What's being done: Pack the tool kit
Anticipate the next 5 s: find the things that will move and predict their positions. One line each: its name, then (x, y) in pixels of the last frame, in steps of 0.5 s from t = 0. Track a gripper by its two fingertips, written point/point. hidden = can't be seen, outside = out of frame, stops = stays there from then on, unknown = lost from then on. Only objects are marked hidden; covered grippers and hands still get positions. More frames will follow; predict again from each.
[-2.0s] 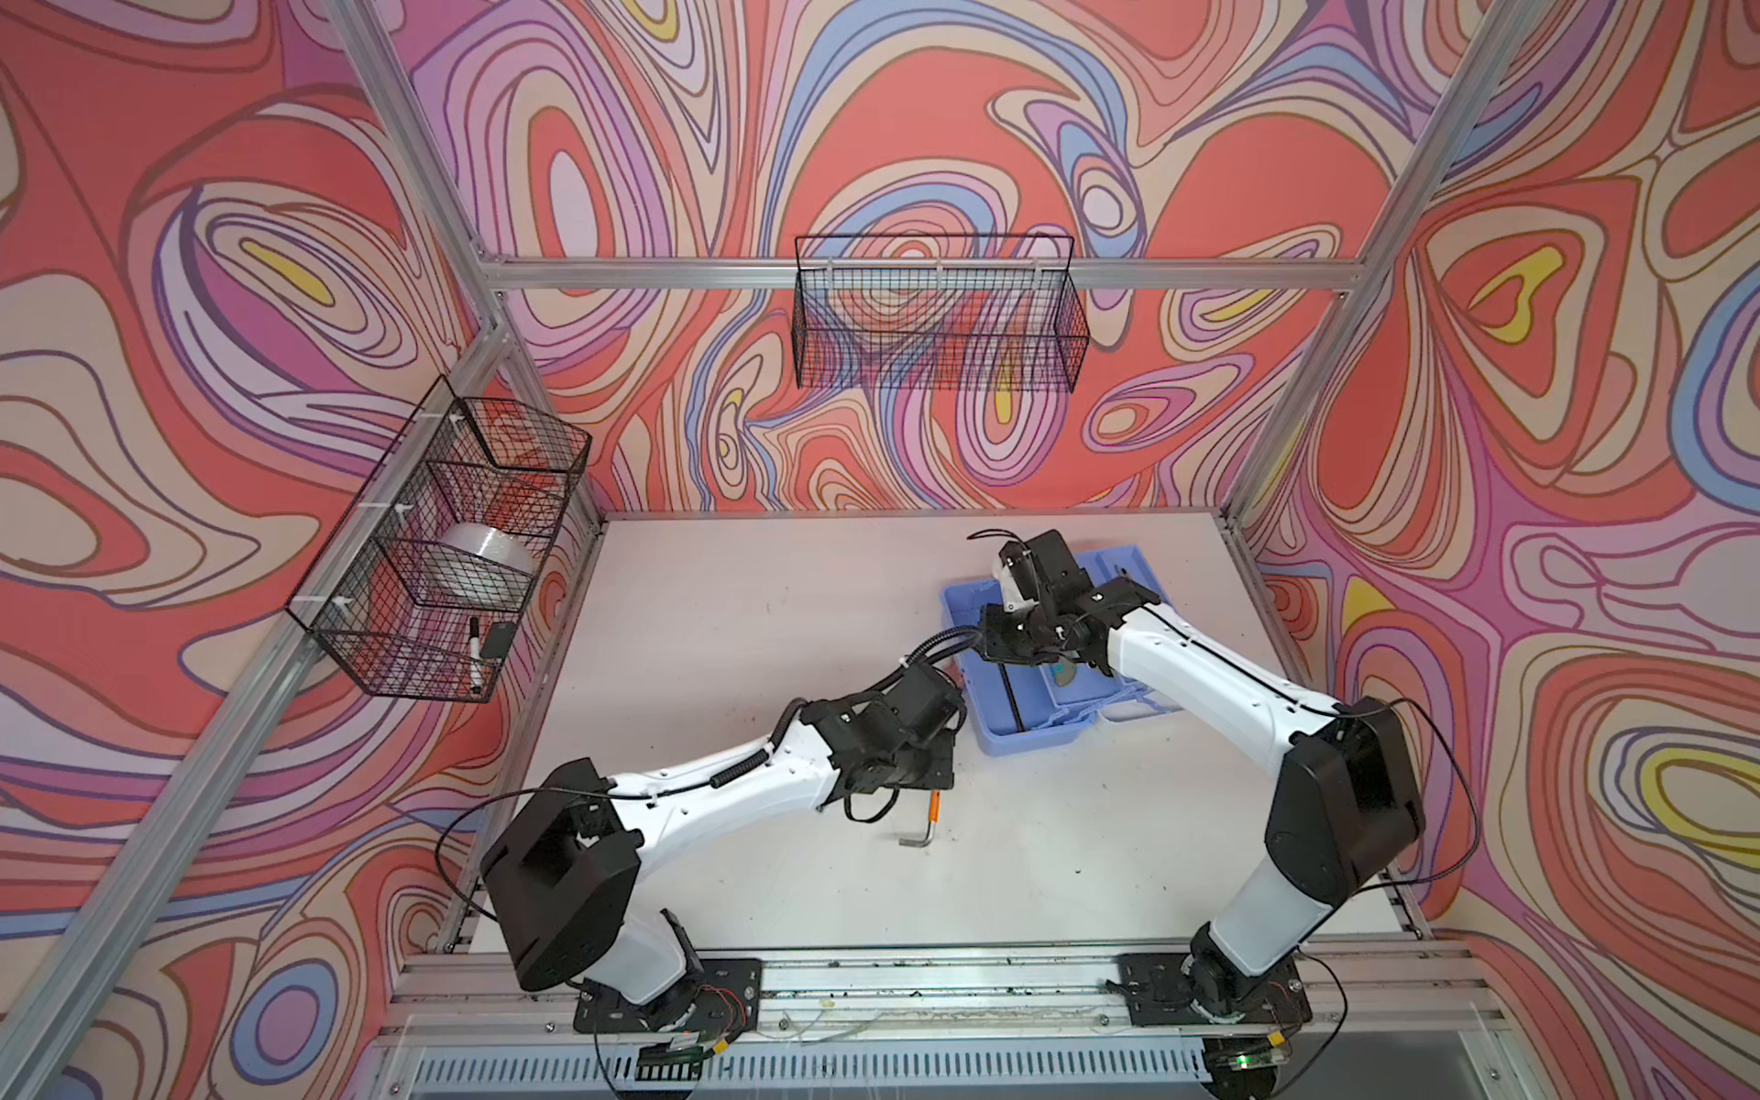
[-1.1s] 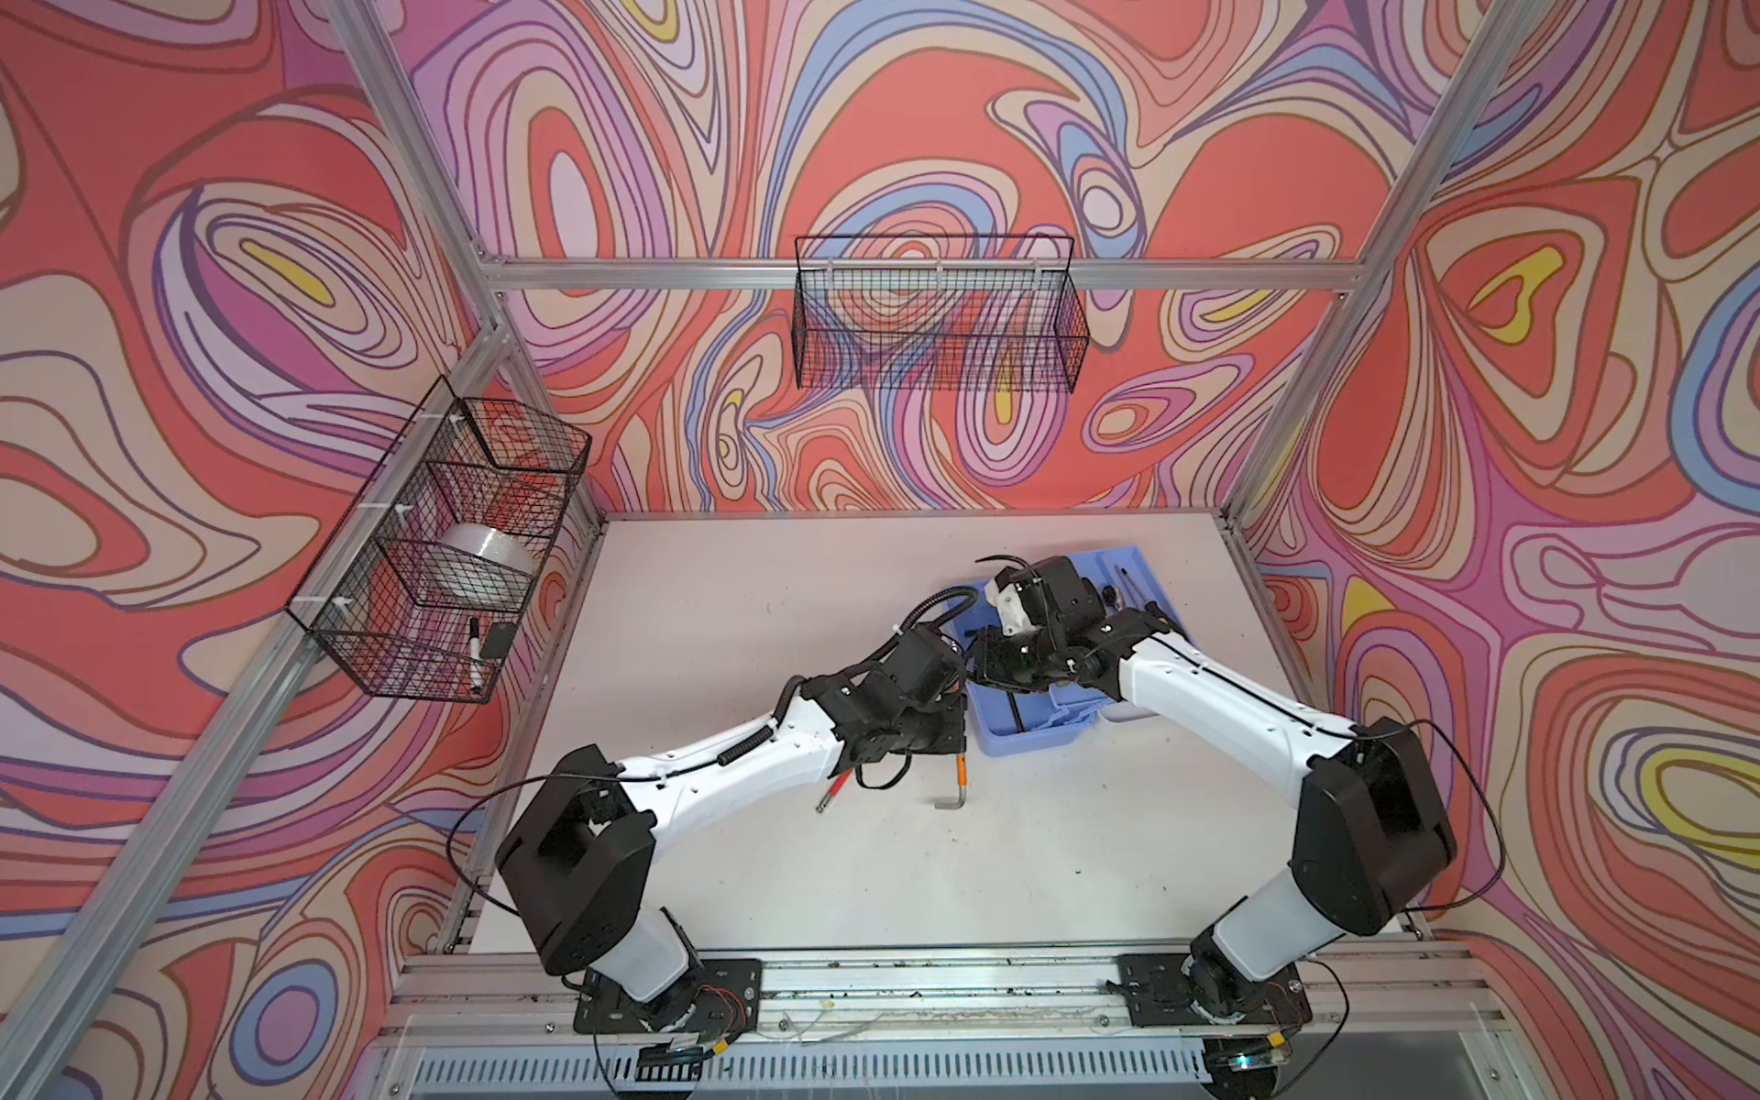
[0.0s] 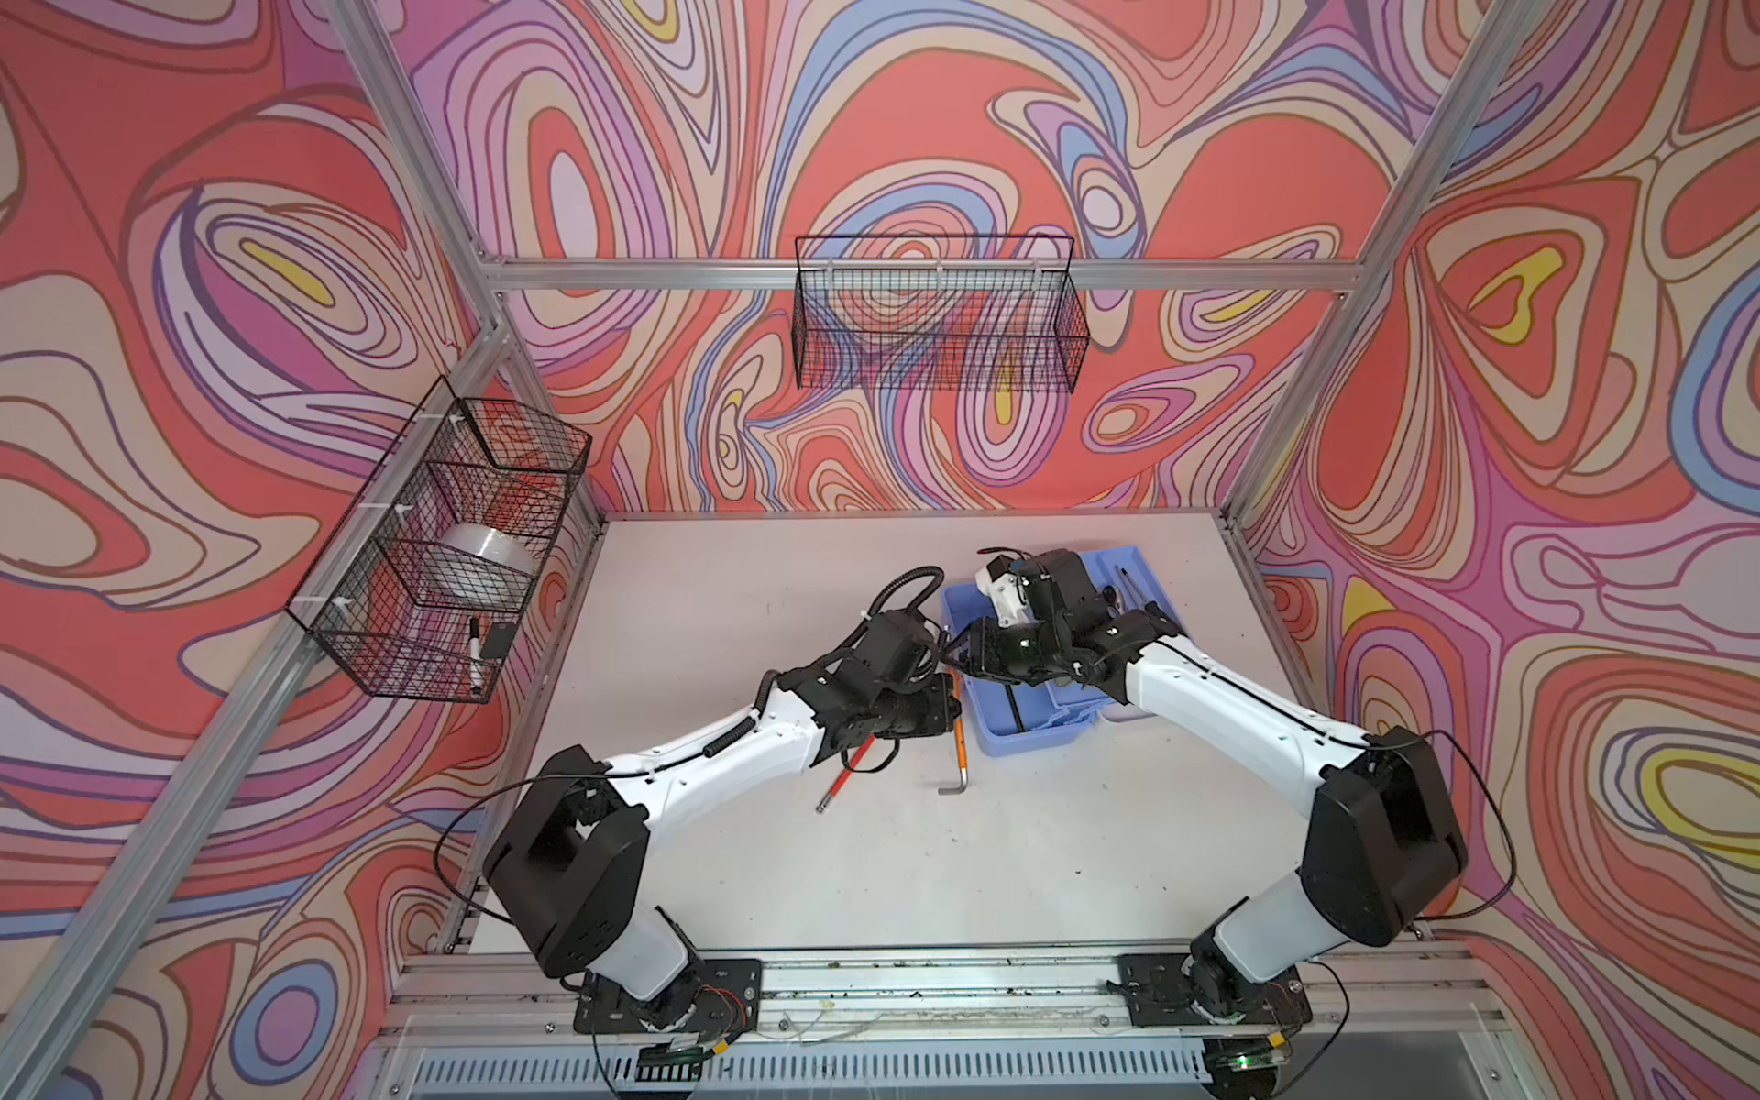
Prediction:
orange hex key: (957, 734) (966, 732) (958, 718) (979, 684) (991, 670) (1002, 673) (1001, 680) stops
robot's left gripper: (954, 710)/(957, 710) (964, 705)/(967, 704) (965, 689)/(965, 689) (869, 713)/(914, 703) (803, 770)/(858, 767) (805, 788)/(844, 788) (815, 790)/(849, 791) (827, 780)/(856, 781) (846, 779)/(852, 779) (852, 778)/(856, 778) (859, 769)/(863, 769)
robot's right gripper: (941, 656)/(956, 660) (945, 656)/(951, 658) (948, 665)/(951, 666) (969, 620)/(973, 620) (981, 605)/(984, 605) (990, 609)/(994, 608) (986, 633)/(990, 633) (978, 637)/(993, 637) (983, 612)/(998, 613) (986, 619)/(1000, 621) (942, 635)/(956, 636)

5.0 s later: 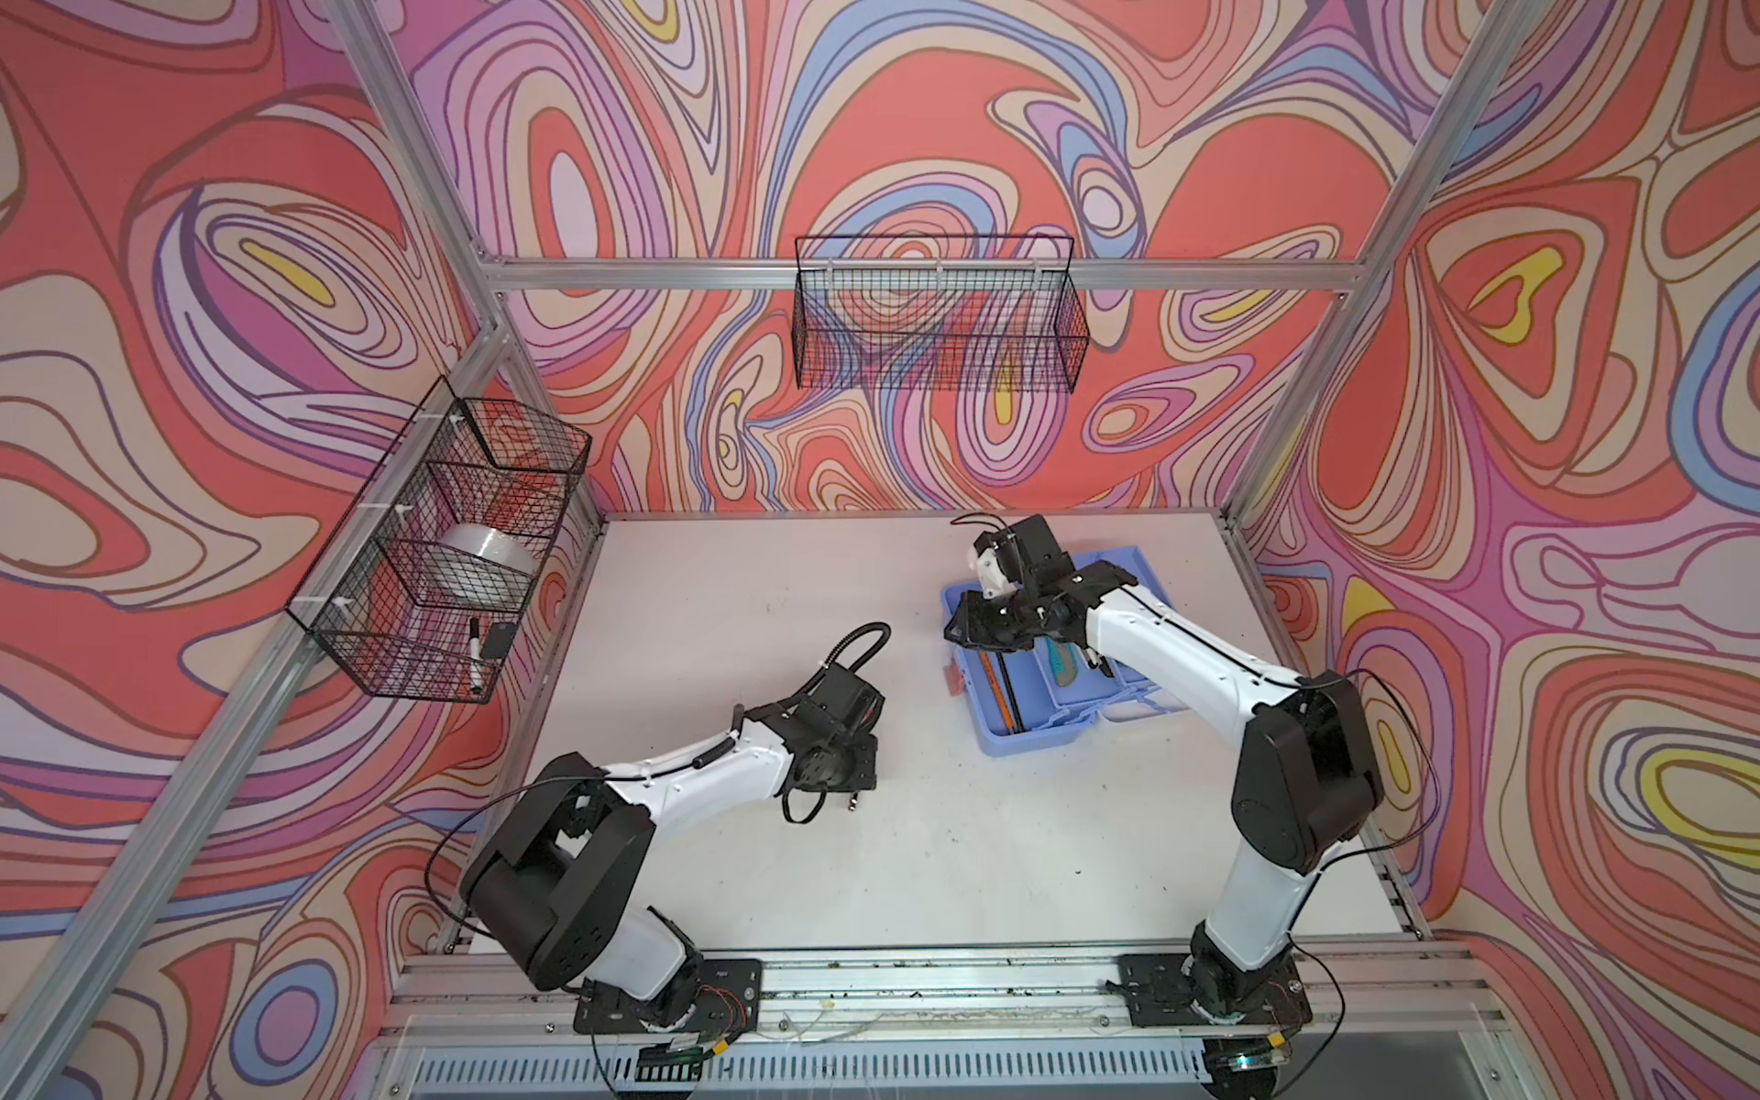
red hex key: (861, 751) (872, 737) (876, 732) (877, 731) (875, 731) (872, 729) (883, 710) (945, 657) (987, 663) (993, 677) (987, 679)
robot's left gripper: (858, 771)/(862, 771) (867, 757)/(870, 756) (870, 754)/(874, 754) (872, 754)/(875, 753) (871, 755)/(875, 755) (871, 756)/(874, 756) (849, 746)/(887, 740) (819, 736)/(882, 727) (818, 747)/(881, 737) stops
robot's right gripper: (946, 633)/(960, 635) (902, 674)/(916, 676) (888, 707)/(904, 711) (877, 714)/(893, 719) (869, 719)/(878, 723) (866, 717)/(869, 718) (872, 705)/(875, 706) (926, 633)/(929, 633) (994, 625)/(997, 625) (987, 649)/(990, 648) (976, 651)/(995, 650)

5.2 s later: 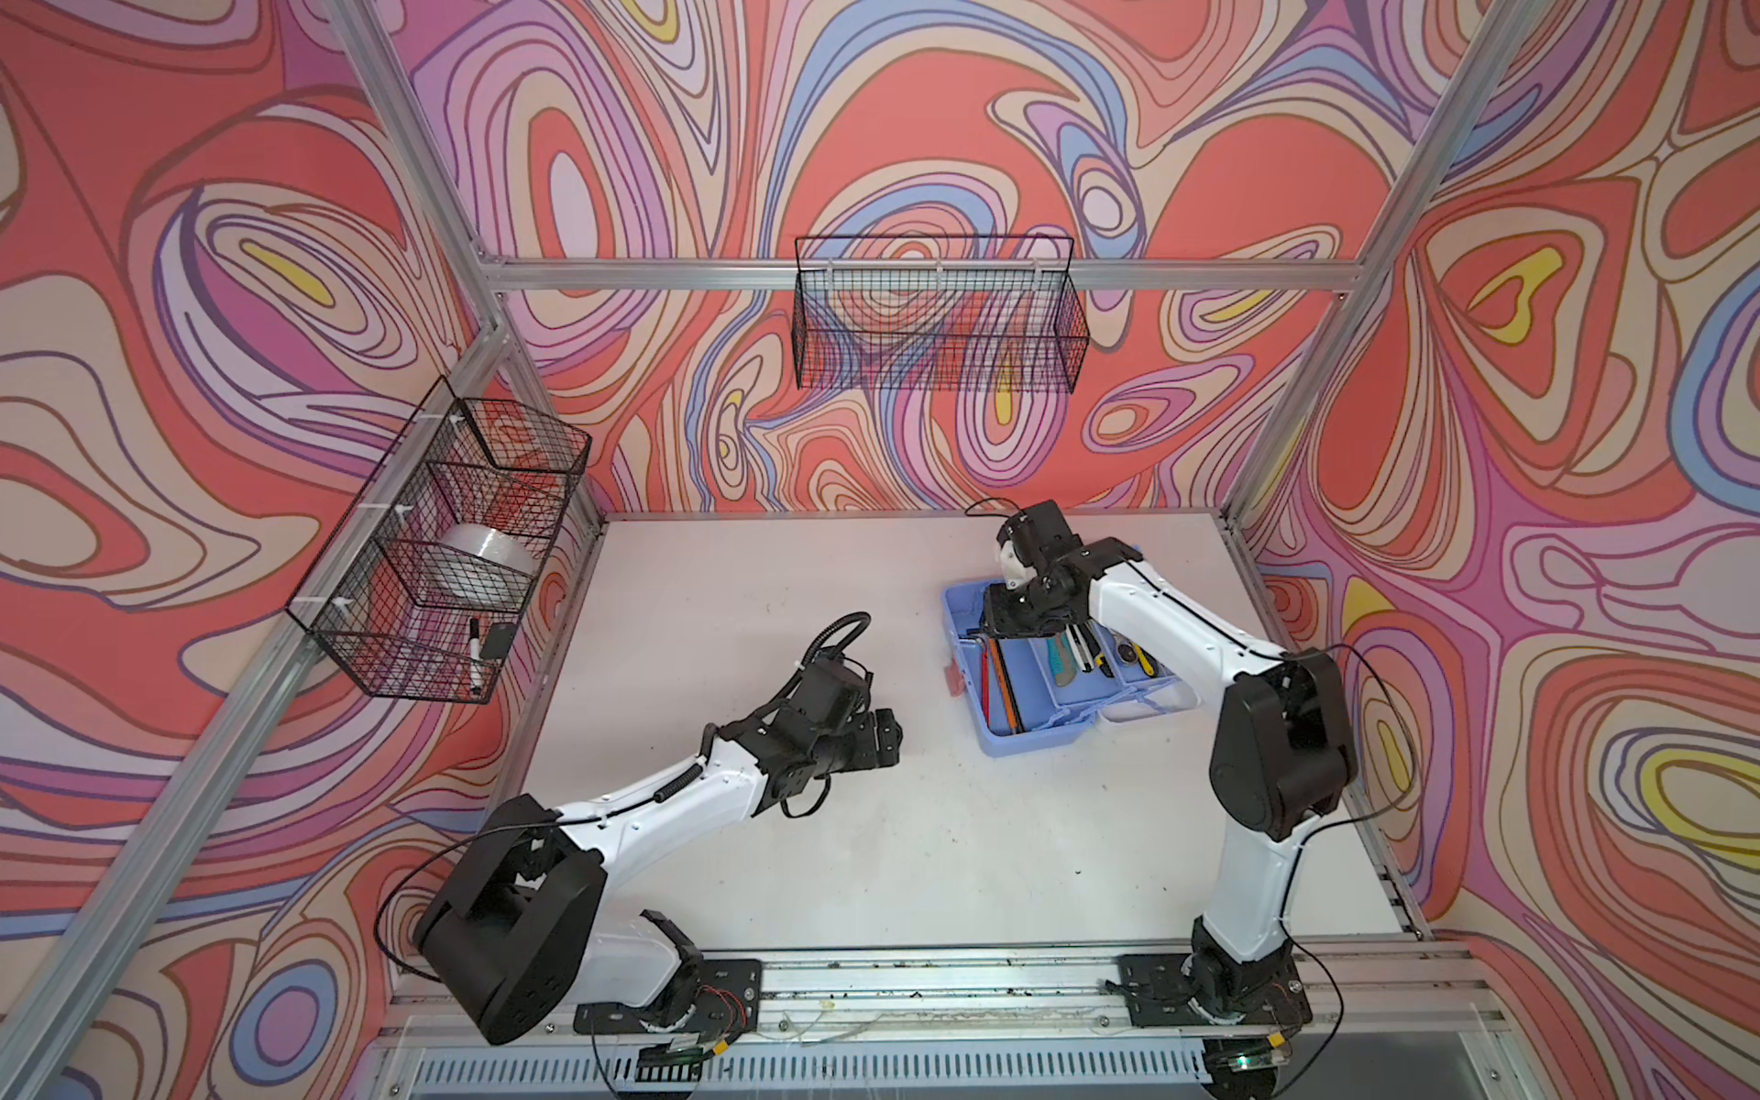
orange hex key: (993, 685) (993, 685) (993, 685) (954, 703) (931, 715) stops
red hex key: (985, 679) (985, 679) (985, 679) (941, 699) (914, 712) stops
blue toolbox with white lid: (1064, 649) (1064, 649) (1064, 649) (1022, 667) (997, 678) stops
robot's left gripper: (842, 741)/(898, 734) (864, 742)/(913, 736) (864, 741)/(912, 735) (863, 741)/(912, 735) (862, 737)/(909, 731) (873, 734)/(905, 730) (882, 734)/(908, 730) (881, 735)/(909, 730) (889, 732)/(905, 730) stops
robot's right gripper: (981, 626)/(1007, 626) (1014, 645)/(1039, 643) (1017, 656)/(1028, 655) (992, 667)/(992, 667) (942, 688)/(953, 688) (942, 639)/(981, 637) (1062, 608)/(1108, 613) (1096, 644)/(1140, 656) (1082, 649)/(1118, 661) (1075, 633)/(1108, 647) (1068, 630)/(1093, 642)

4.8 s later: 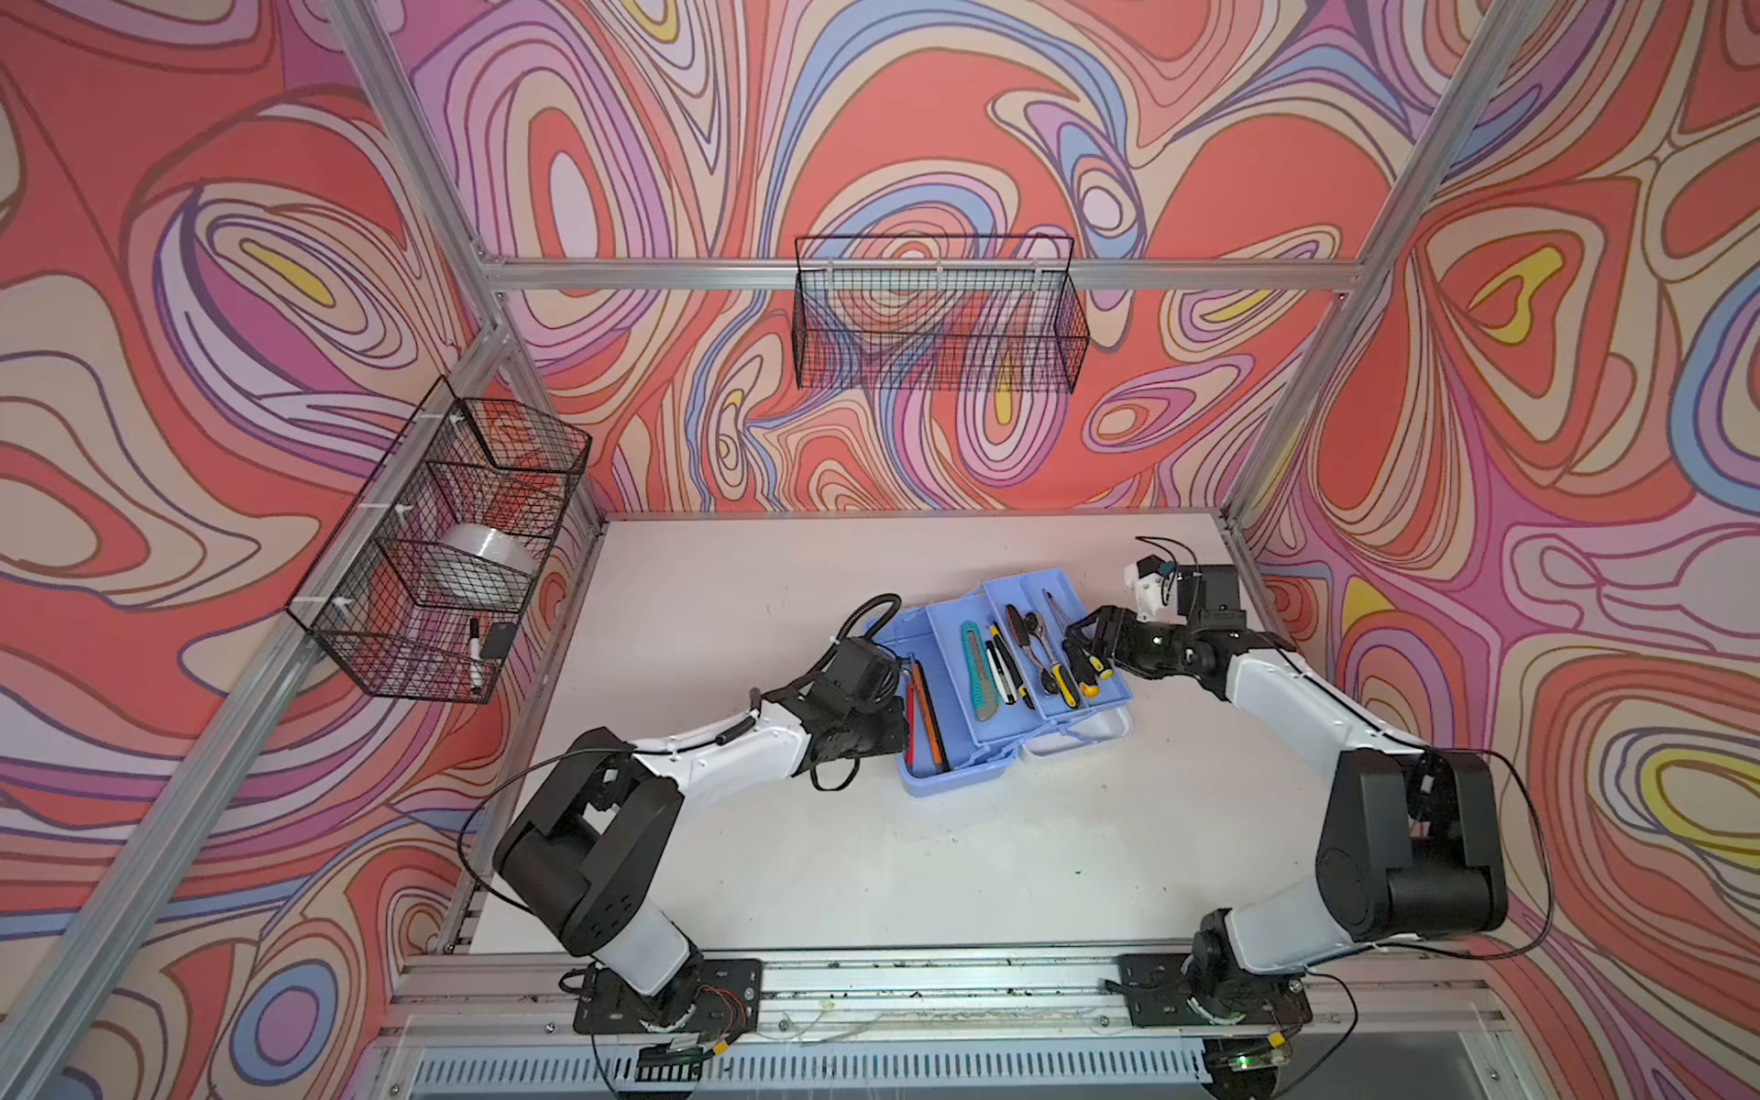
robot's left gripper: (895, 732)/(908, 730) (897, 730)/(909, 728) (898, 727)/(910, 725) (899, 727)/(911, 724) (899, 726)/(911, 724) (900, 725)/(912, 723) (900, 725)/(913, 722) (894, 716)/(917, 711) (919, 698)/(943, 694) stops
robot's right gripper: (1068, 631)/(1097, 645) (1074, 622)/(1096, 635) (1075, 622)/(1104, 636) (1071, 626)/(1095, 641) (1067, 625)/(1088, 639) (1031, 622)/(1055, 634) (1017, 618)/(1045, 629) (1013, 617)/(1041, 627) (1010, 616)/(1040, 625) (1009, 617)/(1039, 626) (1002, 602)/(1037, 612)

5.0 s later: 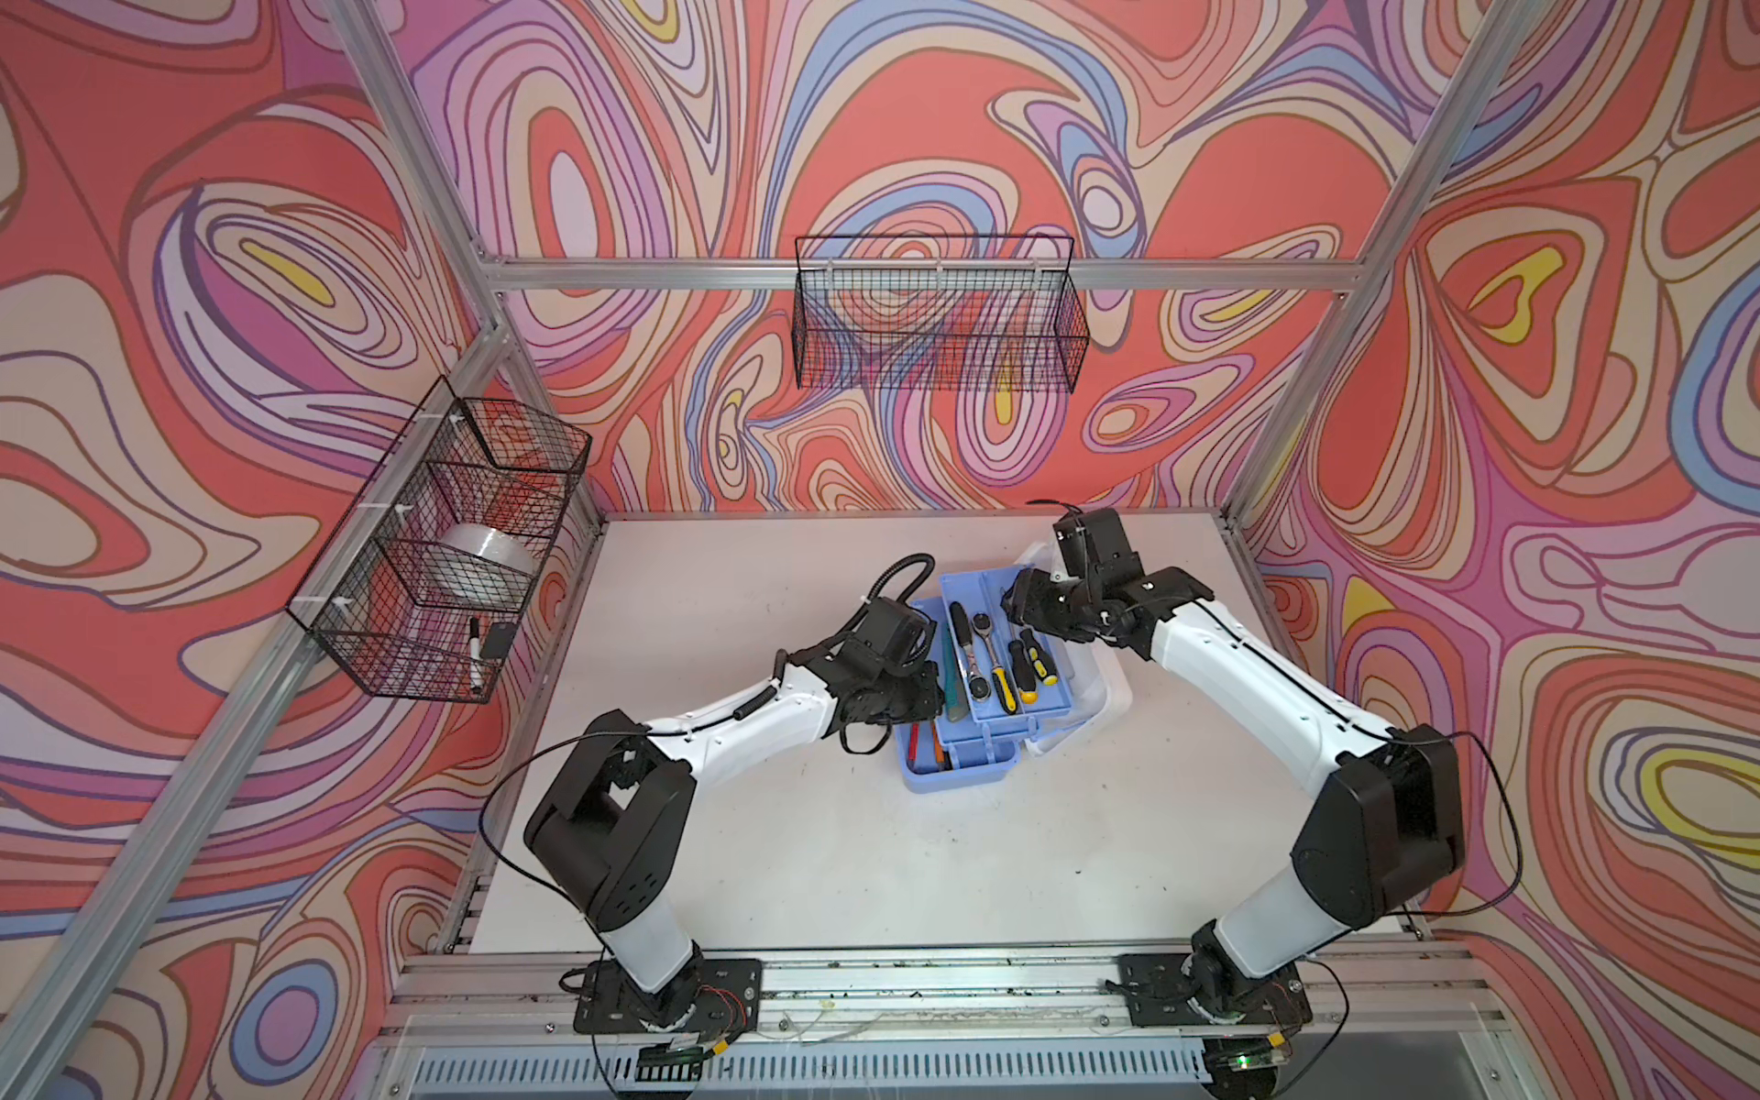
robot's left gripper: (931, 702)/(942, 700) (933, 700)/(943, 699) (938, 699)/(949, 697) (945, 697)/(953, 696) (937, 704)/(946, 703) (886, 707)/(926, 701) (839, 755)/(870, 750) (865, 758)/(883, 756) (886, 764)/(902, 762) (894, 763)/(915, 761) (883, 750)/(915, 747)
robot's right gripper: (1002, 602)/(1037, 612) (992, 565)/(1035, 577) (1123, 560)/(1176, 582) (1119, 593)/(1160, 616) (1102, 620)/(1132, 639) (1085, 650)/(1108, 670) (1081, 647)/(1102, 665) (1055, 658)/(1074, 673) (1030, 637)/(1050, 650) (1012, 643)/(1035, 651) (1004, 647)/(1026, 651)

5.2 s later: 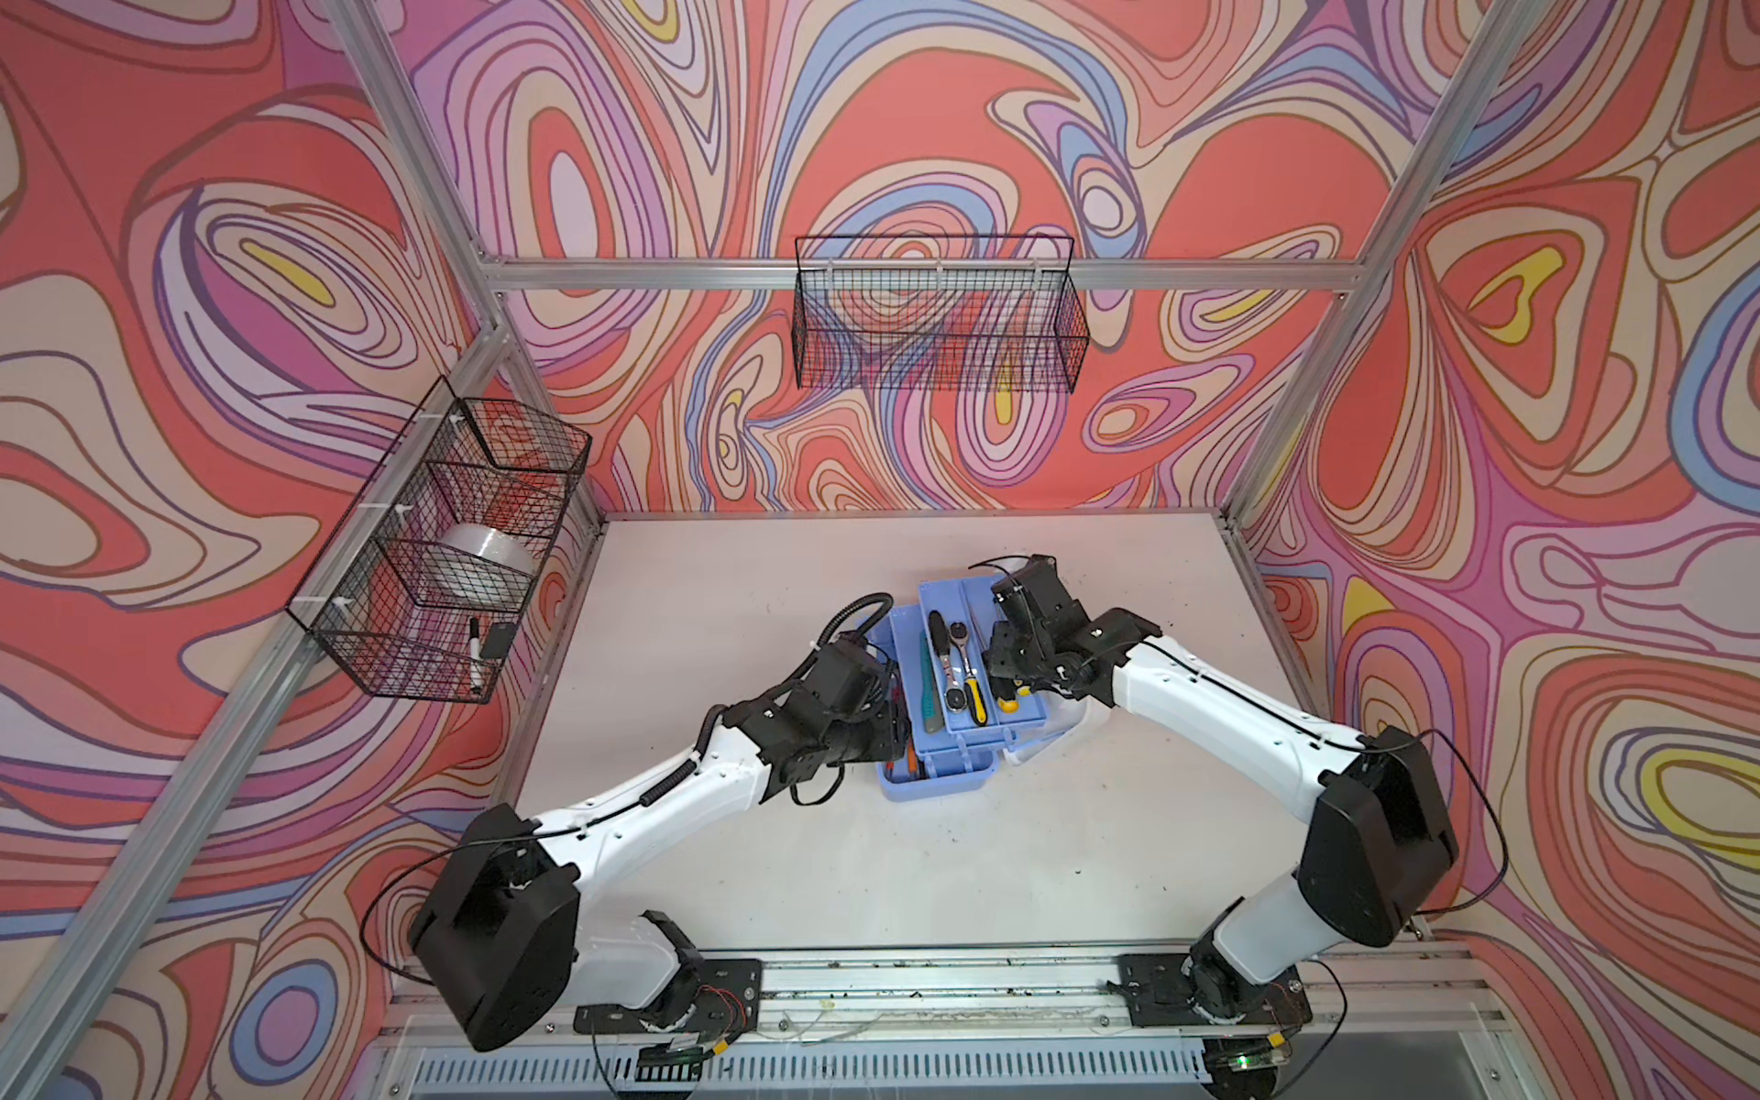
blue toolbox with white lid: (976, 682) (972, 681) (961, 679) (945, 676) (940, 676) (932, 679) (929, 691) (934, 695) (961, 688) (995, 679) (995, 679)
robot's left gripper: (873, 730)/(908, 728) (862, 724)/(896, 723) (860, 707)/(899, 706) (875, 706)/(891, 706) (872, 700)/(876, 699) (871, 701)/(874, 701) (842, 724)/(873, 723) (836, 761)/(861, 761) (899, 763)/(927, 768) (891, 753)/(933, 770) (899, 730)/(940, 757)
robot's right gripper: (999, 648)/(1021, 651) (994, 650)/(1016, 651) (983, 651)/(1006, 652) (962, 654)/(984, 654) (951, 651)/(981, 649) (872, 614)/(927, 609) (920, 643)/(980, 636) (961, 673)/(1017, 670) (968, 650)/(1022, 650) (984, 642)/(1040, 635) (972, 633)/(1021, 619)

